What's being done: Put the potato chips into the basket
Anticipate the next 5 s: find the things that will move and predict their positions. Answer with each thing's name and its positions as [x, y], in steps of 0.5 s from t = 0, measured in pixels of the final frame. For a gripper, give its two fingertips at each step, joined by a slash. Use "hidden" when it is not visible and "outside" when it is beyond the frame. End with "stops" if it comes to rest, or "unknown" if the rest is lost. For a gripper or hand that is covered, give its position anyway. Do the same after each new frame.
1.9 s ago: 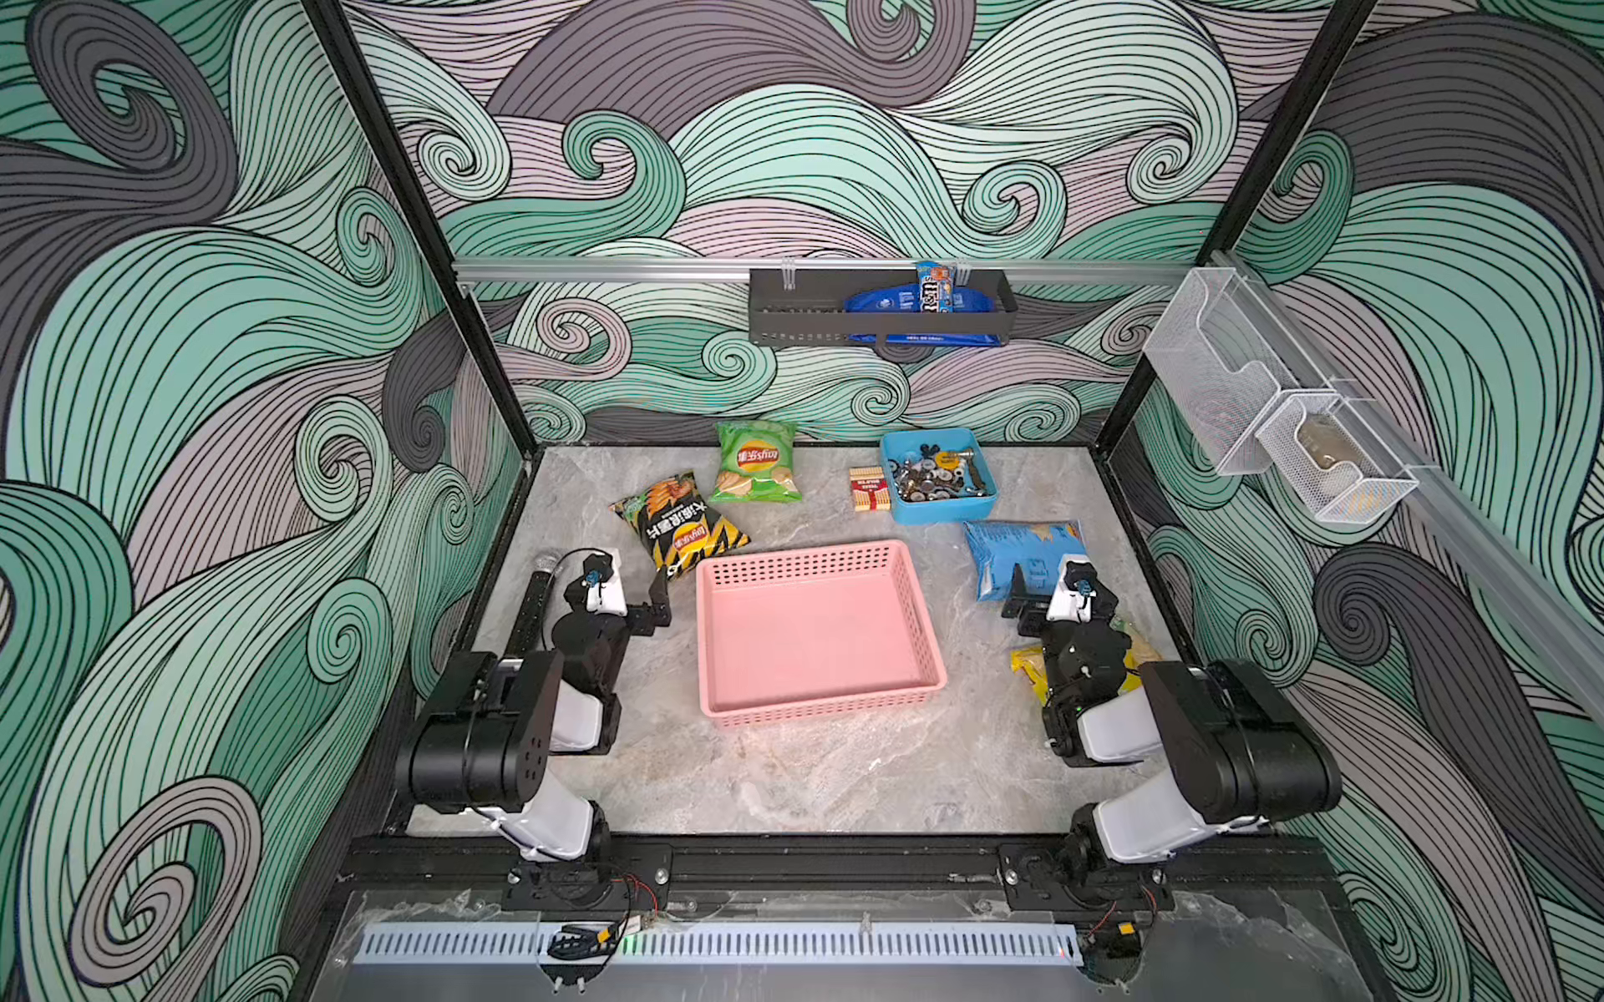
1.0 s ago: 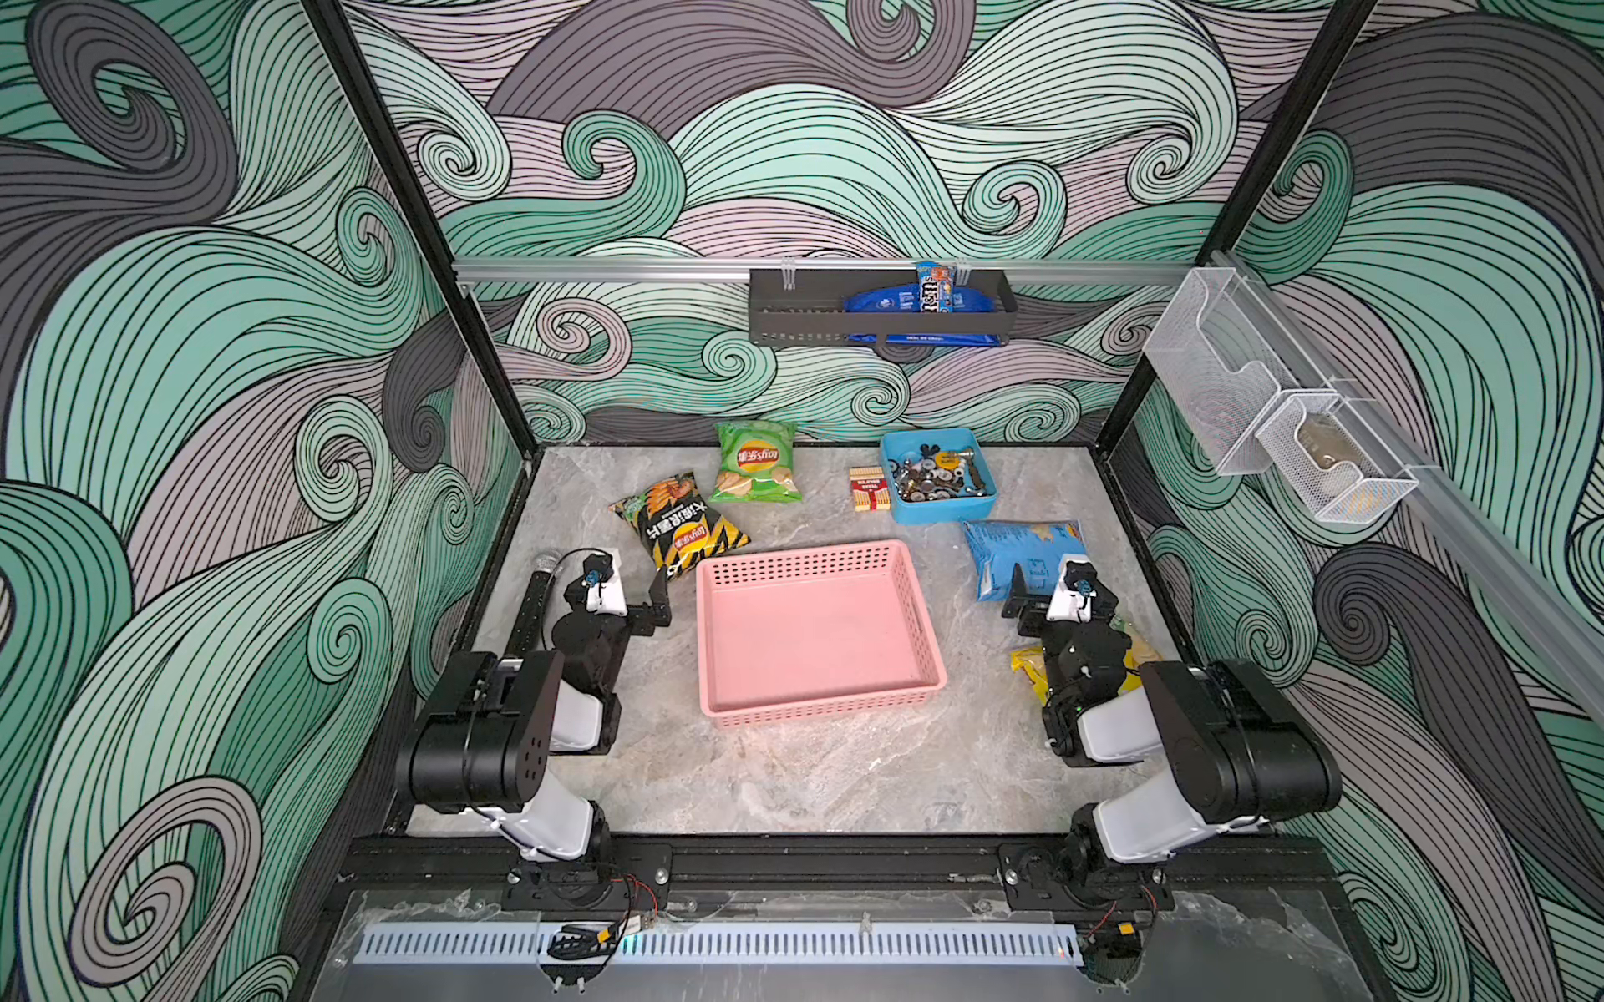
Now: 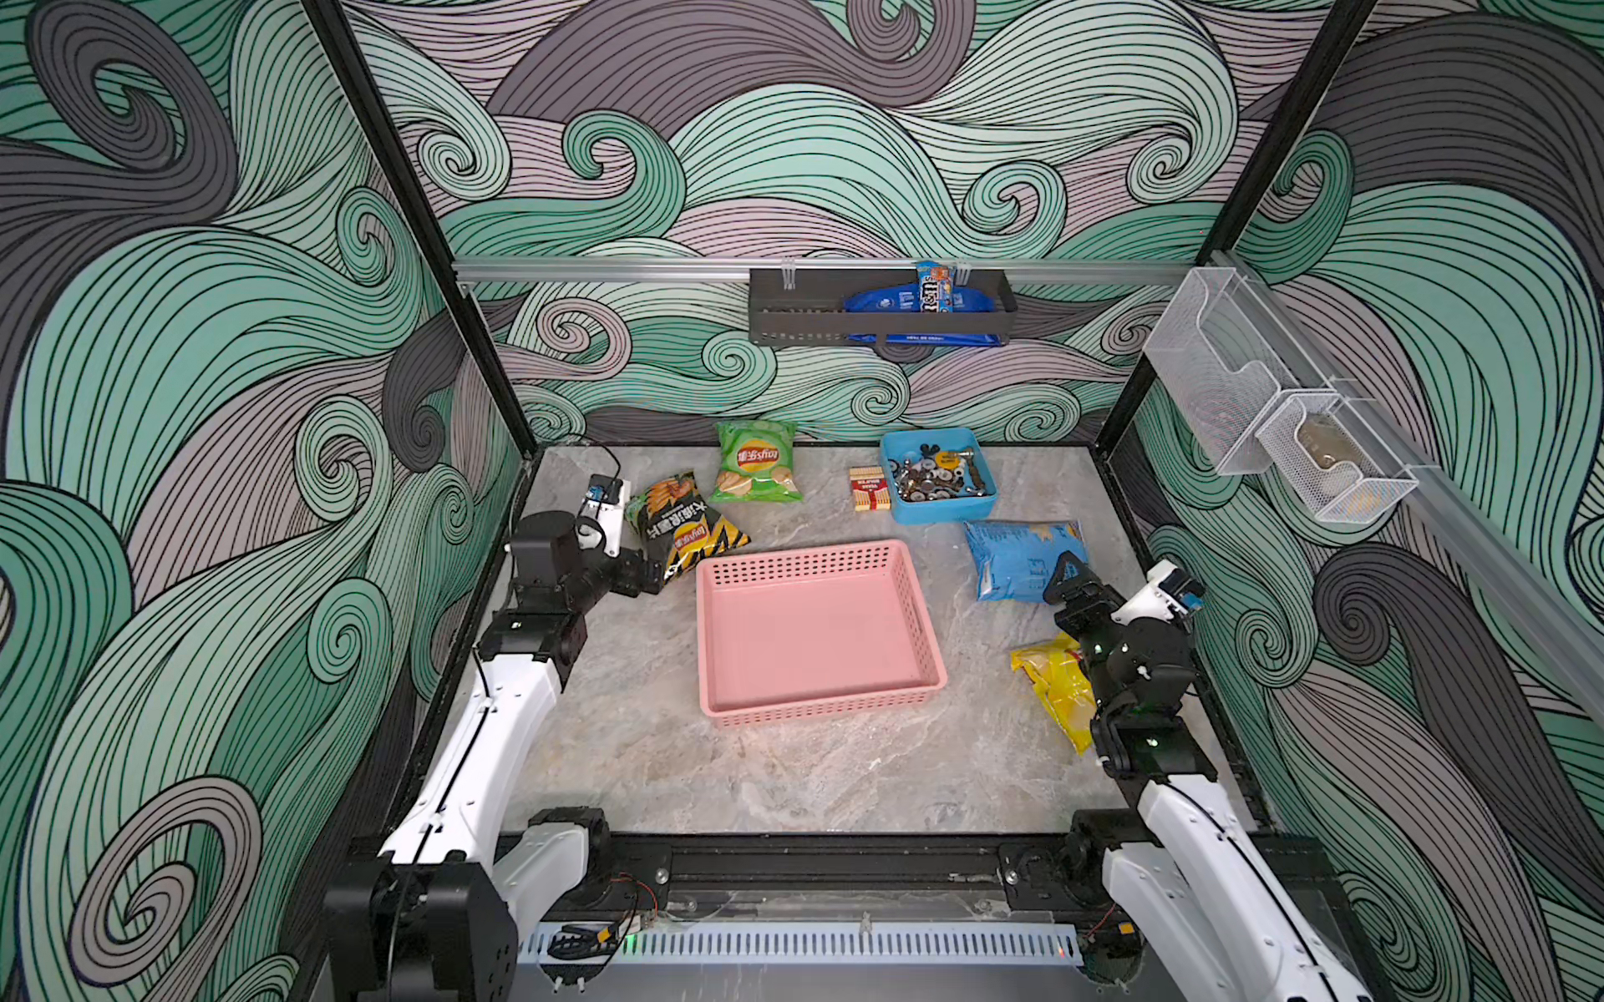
yellow chip bag: [1083, 684] [1083, 684] [1083, 684] [1083, 686] [1083, 689] [1071, 631] [1057, 569] [909, 603] [859, 618] stops
left gripper: [647, 534]/[679, 551] [649, 561]/[675, 579] [652, 584]/[672, 601] stops
right gripper: [1060, 554]/[1098, 574] [1045, 593]/[1081, 592] [1036, 618]/[1070, 602] [1038, 647]/[1070, 632] [1045, 649]/[1056, 643] [1045, 621]/[1054, 615] [1045, 591]/[1052, 584] [905, 622]/[911, 612] [847, 636]/[852, 626] [847, 639]/[854, 629] [849, 625]/[850, 594]

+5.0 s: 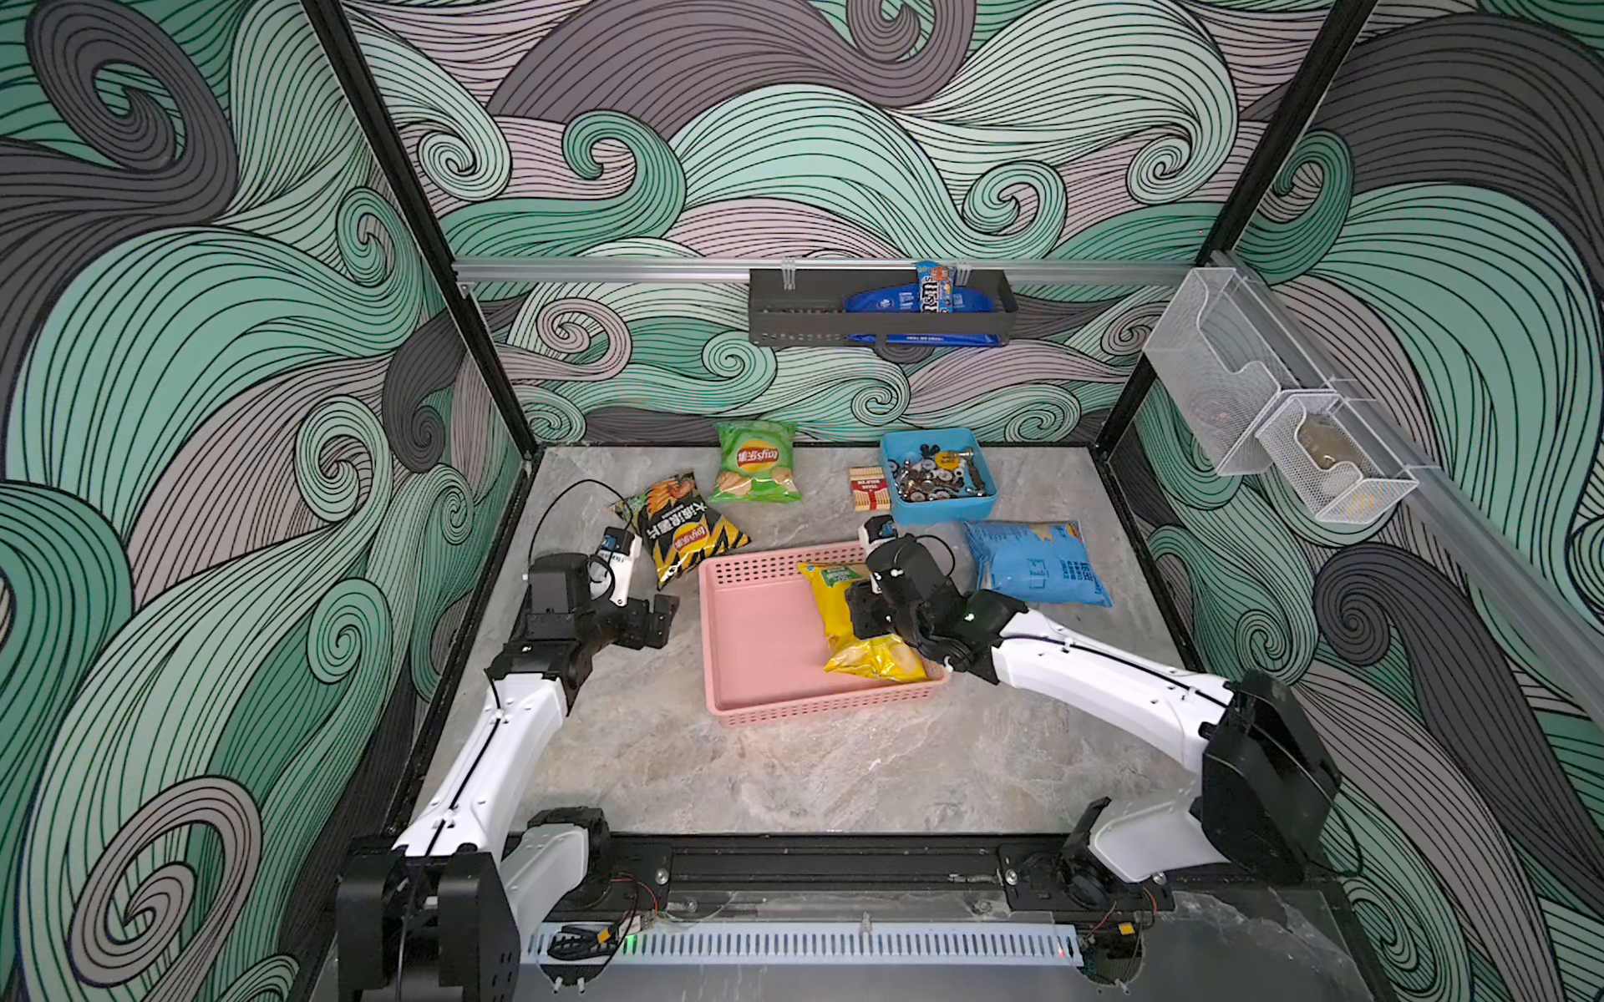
blue chip bag: [1035, 561] [1035, 561] [1035, 561] [1033, 559] [1030, 556] [1030, 550] [1015, 523] [886, 555] [835, 609] [812, 634] [803, 647]
left gripper: [654, 584]/[677, 601] [654, 584]/[677, 601] [654, 584]/[677, 601] [654, 584]/[677, 601] [654, 584]/[677, 601] [654, 584]/[677, 601] [654, 584]/[677, 601] [656, 584]/[681, 603] [672, 560]/[695, 584] [700, 552]/[723, 586] [748, 577]/[753, 619]
right gripper: [850, 624]/[850, 591] [855, 623]/[855, 593] [941, 580]/[943, 549] [972, 593]/[979, 563] [971, 594]/[980, 566] [970, 581]/[978, 566] [987, 531]/[991, 520] [883, 565]/[884, 557] [835, 617]/[835, 609] [810, 645]/[810, 638] [800, 660]/[800, 652]

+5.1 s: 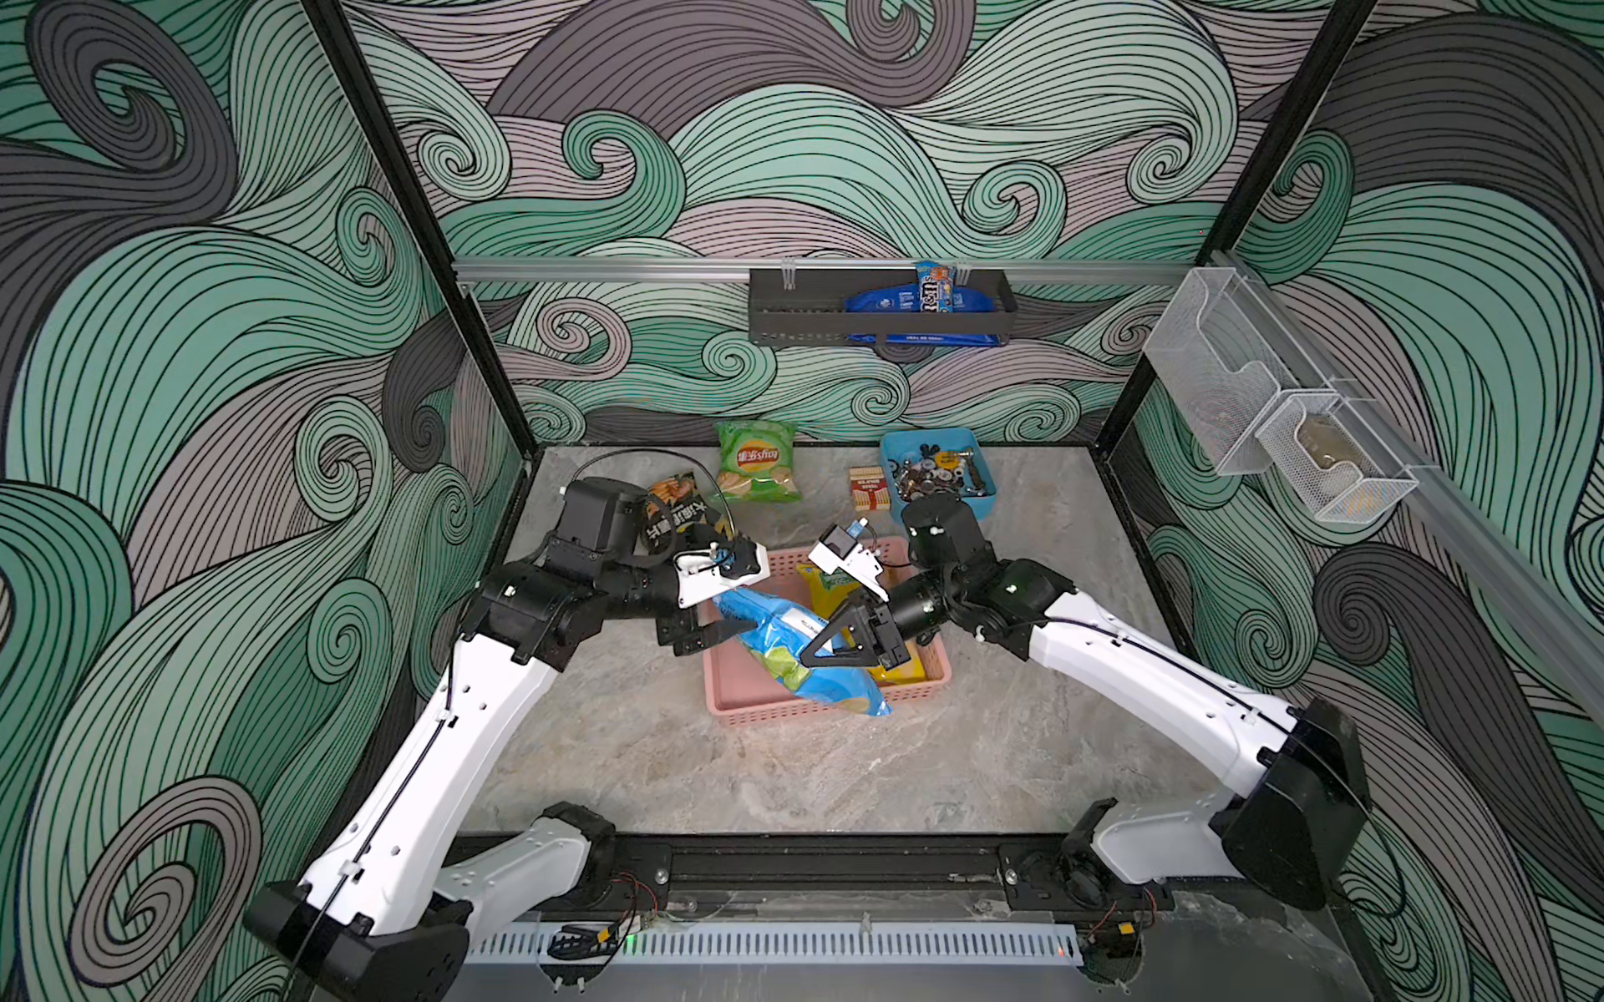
blue chip bag: [802, 649] [817, 661] [817, 659] [815, 656] [807, 654] [791, 633] [792, 624] [776, 626] stops
left gripper: [754, 581]/[757, 624] [769, 594]/[769, 631] [766, 613]/[761, 655] [769, 624]/[764, 666] [774, 640]/[769, 657] [772, 630]/[769, 642] [788, 598]/[788, 611] [785, 592]/[787, 604] [782, 605]/[785, 618] [775, 581]/[781, 590] [774, 571]/[782, 579]
right gripper: [799, 661]/[799, 654] [799, 664]/[799, 656] [798, 664]/[798, 656] [797, 664]/[797, 656] [795, 661]/[795, 654] [816, 608]/[823, 586] [880, 557]/[881, 541] [882, 568]/[885, 553] [882, 578]/[885, 563] stops

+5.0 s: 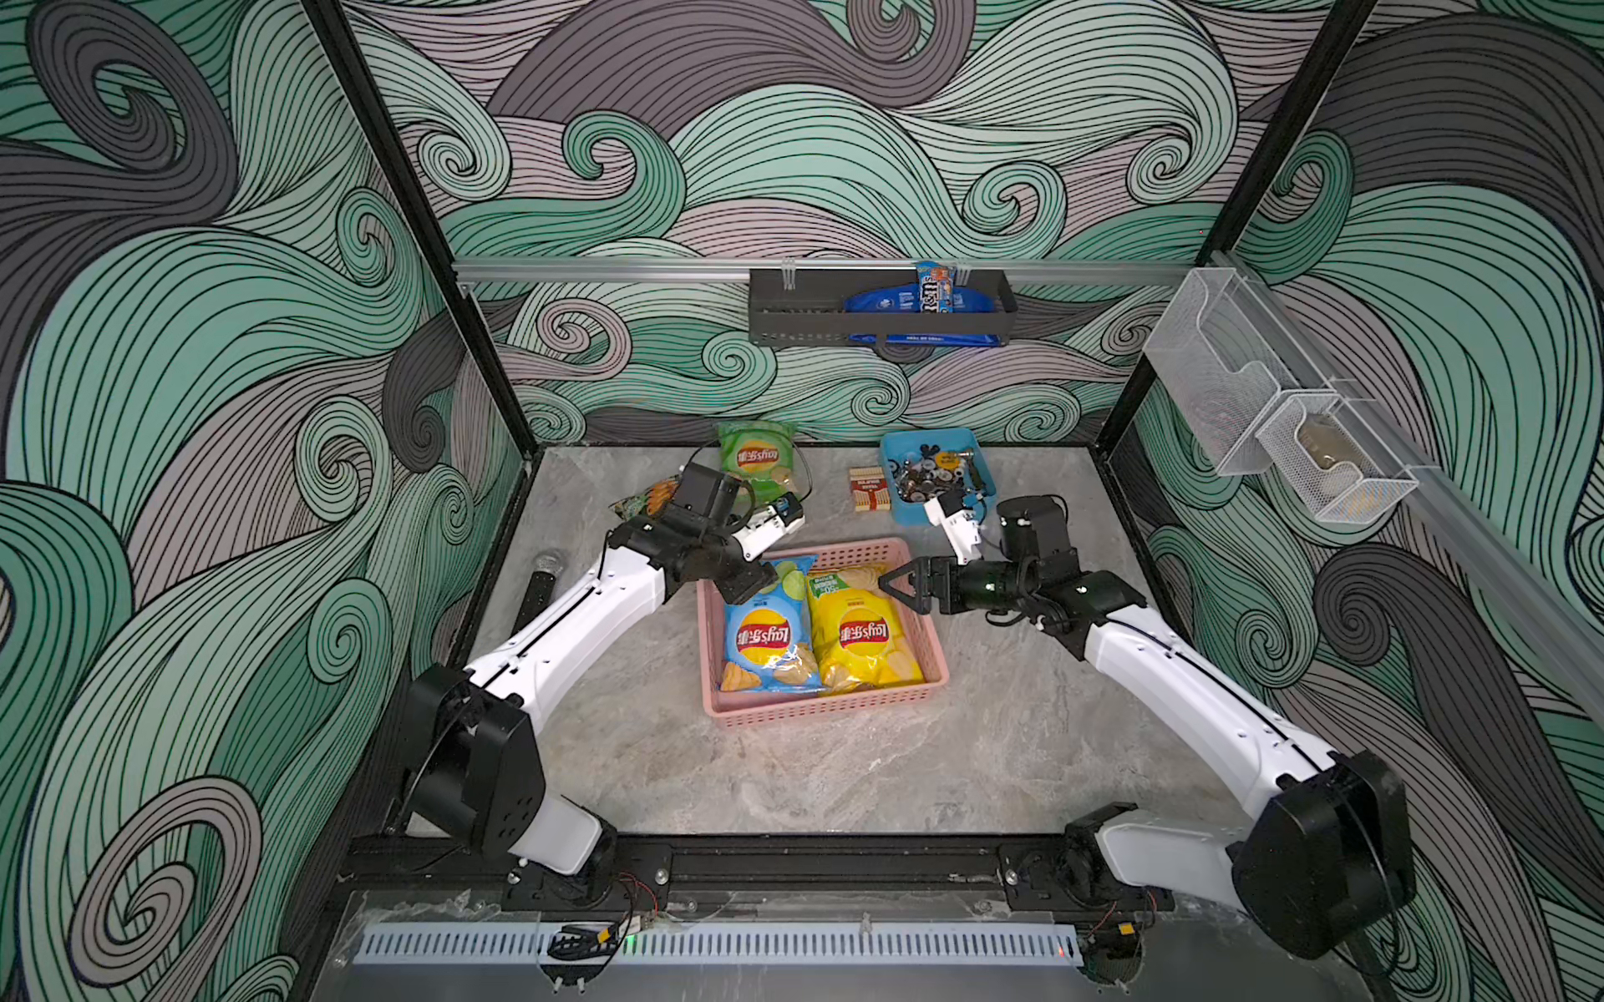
left gripper: [774, 571]/[782, 579] [774, 591]/[782, 599] [769, 591]/[782, 606] [696, 560]/[717, 575] [669, 587]/[689, 604] [667, 589]/[687, 606] [666, 587]/[686, 605] [665, 573]/[686, 592] [666, 556]/[690, 576] [667, 544]/[688, 561] [665, 518]/[676, 524]
right gripper: [880, 586]/[882, 574] [880, 599]/[882, 586] [880, 599]/[882, 586] [852, 589]/[854, 574] [905, 588]/[908, 573] [911, 600]/[918, 591] [932, 612]/[937, 603] [931, 603]/[937, 588] [933, 582]/[937, 567] [931, 570]/[934, 555] [924, 566]/[927, 552]

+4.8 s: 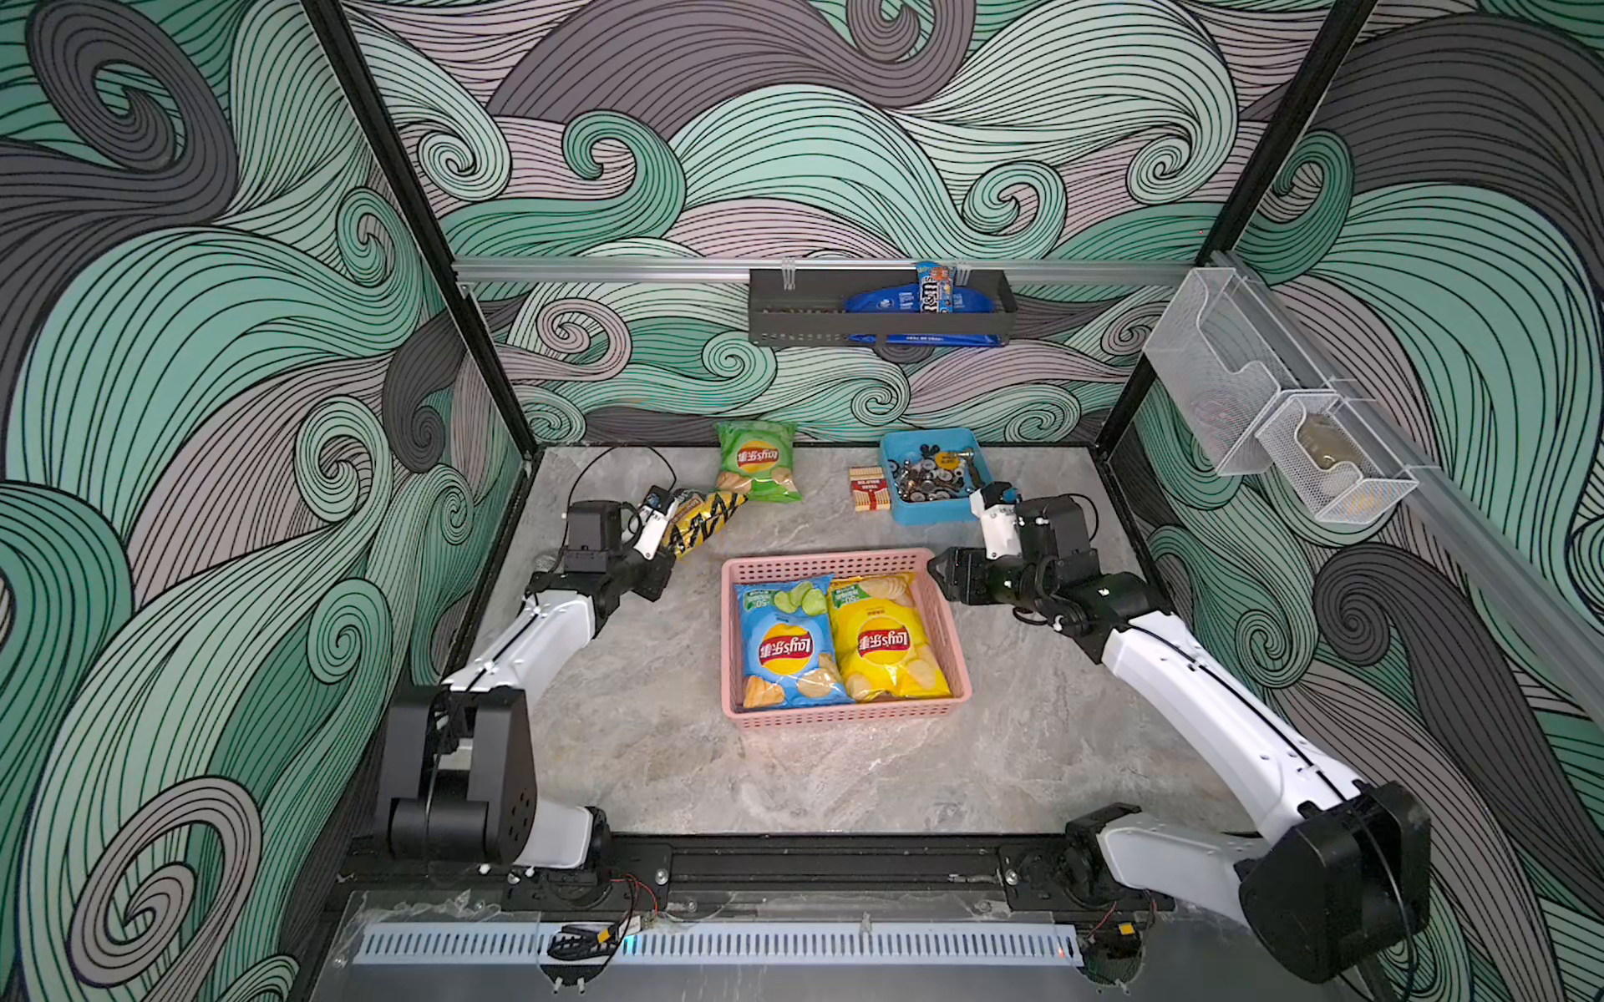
black and yellow chip bag: [687, 521] [704, 531] [704, 539] hidden [717, 534] [721, 513] [747, 510] [788, 550] [802, 563] [806, 568] [798, 600]
left gripper: [672, 541]/[679, 549] [654, 483]/[672, 488] [704, 504]/[727, 516] [752, 527]/[776, 534] [757, 541]/[771, 546] [752, 516]/[762, 522] [766, 508]/[774, 516] [802, 559]/[805, 569] [819, 587]/[819, 597] [817, 593]/[817, 603] [804, 630]/[801, 640]

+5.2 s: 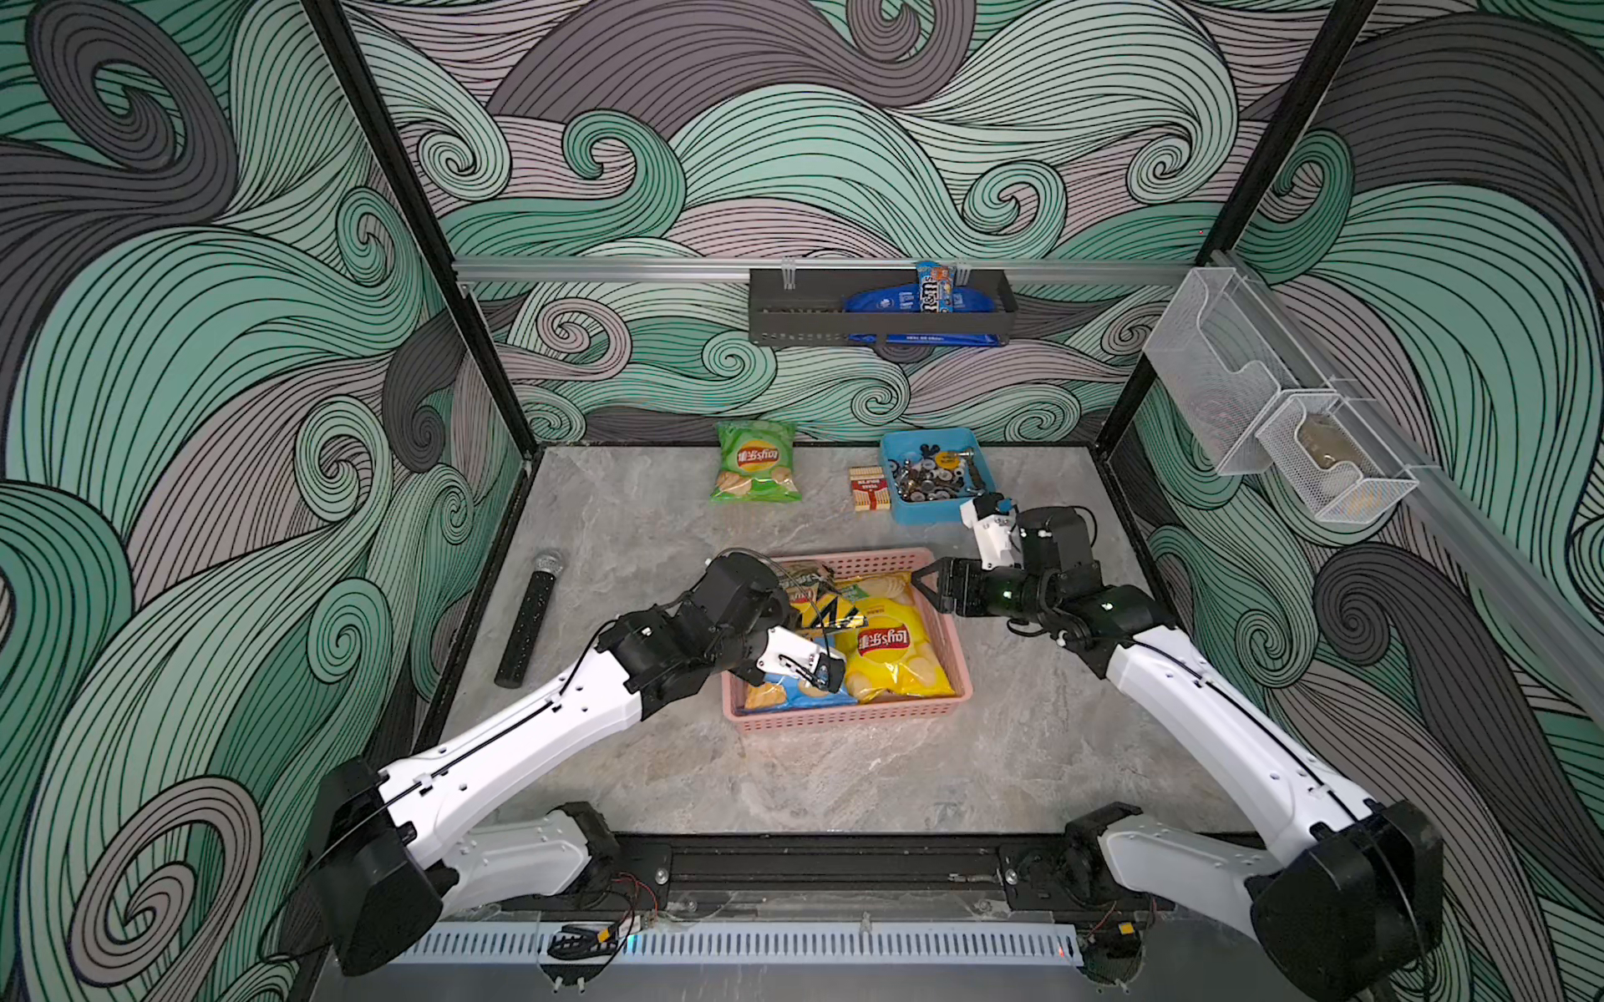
left gripper: [797, 654]/[792, 664] [783, 624]/[771, 659] [732, 588]/[742, 610] [702, 564]/[725, 579] [711, 520]/[732, 535] [731, 464]/[747, 482] [736, 474]/[749, 496] [739, 476]/[753, 496] [739, 475]/[746, 485] [737, 452]/[745, 460] [742, 421]/[749, 428]
right gripper: [910, 581]/[915, 569] [874, 598]/[875, 581] [824, 646]/[817, 623] [793, 673]/[780, 648] [813, 640]/[800, 613] [844, 575]/[839, 552] [853, 578]/[848, 558] [855, 579]/[850, 559] [857, 579]/[852, 560] [864, 582]/[859, 564] [880, 581]/[877, 564]

